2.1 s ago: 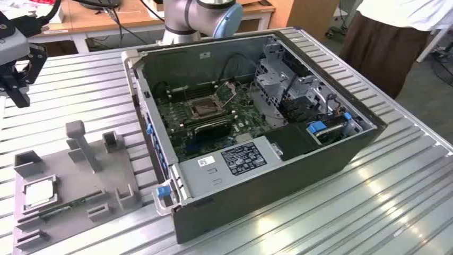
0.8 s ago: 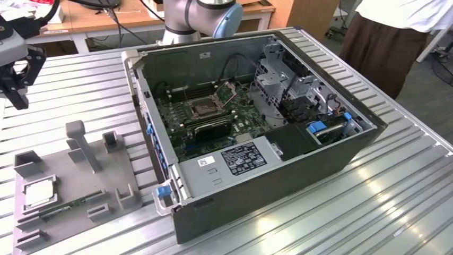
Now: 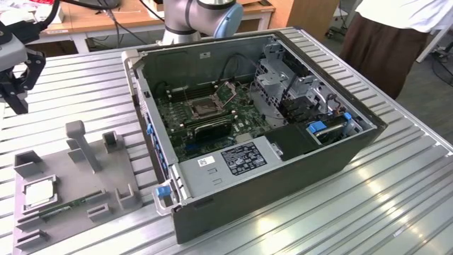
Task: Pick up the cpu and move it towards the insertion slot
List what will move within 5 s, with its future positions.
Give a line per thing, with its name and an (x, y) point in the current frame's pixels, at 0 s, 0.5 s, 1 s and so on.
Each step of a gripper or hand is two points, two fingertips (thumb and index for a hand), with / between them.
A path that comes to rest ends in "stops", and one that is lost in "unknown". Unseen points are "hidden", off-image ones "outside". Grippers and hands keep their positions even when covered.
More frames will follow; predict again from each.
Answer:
gripper: (70, 148)/(70, 148) (71, 151)/(70, 151) (69, 152)/(68, 152) (64, 154)/(63, 154) (56, 156)/(56, 156) (52, 158)/(51, 158) (46, 161)/(46, 161) (44, 162)/(44, 162) (44, 162)/(43, 162) (45, 164)/(44, 164) (46, 168)/(45, 168)

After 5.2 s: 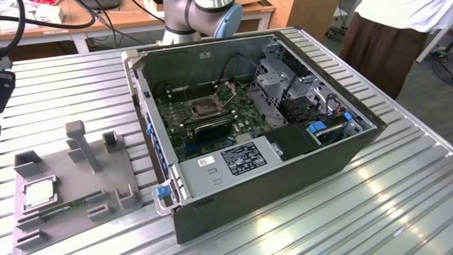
gripper: (46, 169)/(46, 169) (48, 172)/(47, 172) (48, 172)/(47, 172) (48, 173)/(48, 173) (49, 176)/(49, 176) (51, 180)/(50, 181) (52, 184)/(52, 184) (54, 187)/(53, 187) (55, 190)/(55, 190) stops

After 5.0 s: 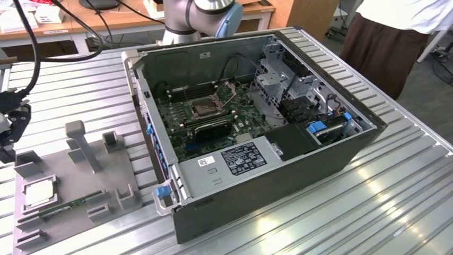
human hand: outside outside outside outside outside outside outside outside outside (396, 71)/(398, 77) (346, 62)/(344, 66)
gripper: (56, 192)/(56, 192) (58, 195)/(58, 195) (60, 197)/(59, 197) (60, 197)/(59, 197) (60, 198)/(60, 198) (62, 200)/(61, 200) (63, 201)/(63, 202) (64, 203)/(63, 203) (65, 205)/(64, 205) (66, 207)/(65, 207) (67, 208)/(66, 208)

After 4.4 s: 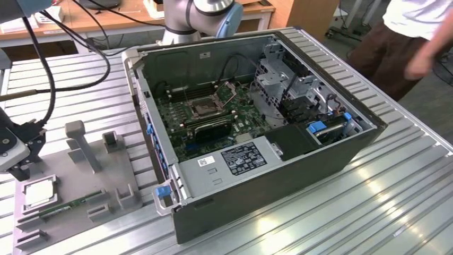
human hand: (406, 73)/(409, 79) (356, 64)/(355, 69) (336, 60)/(333, 64) (336, 59)/(334, 63) (336, 56)/(334, 61) (337, 53)/(334, 58) (338, 49)/(334, 56) (338, 38)/(332, 45) (339, 33)/(333, 40) (343, 30)/(337, 39) (343, 29)/(337, 37)

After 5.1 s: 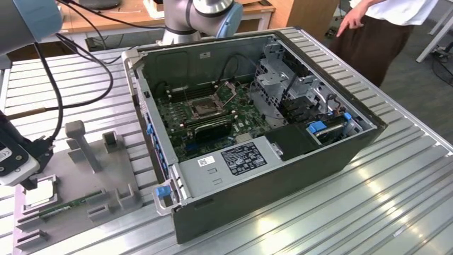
human hand: (343, 28)/(337, 37) (352, 30)/(346, 39) (367, 40)/(364, 49) (387, 55)/(389, 62) (411, 63)/(415, 68) (401, 55)/(406, 60) (385, 33)/(390, 38) outside outside outside outside
gripper: (70, 214)/(69, 215) (70, 215)/(70, 215) (70, 215)/(70, 215) (70, 215)/(70, 215) (74, 214)/(66, 217) (80, 211)/(60, 219) (83, 210)/(55, 220) (85, 209)/(54, 221) stops

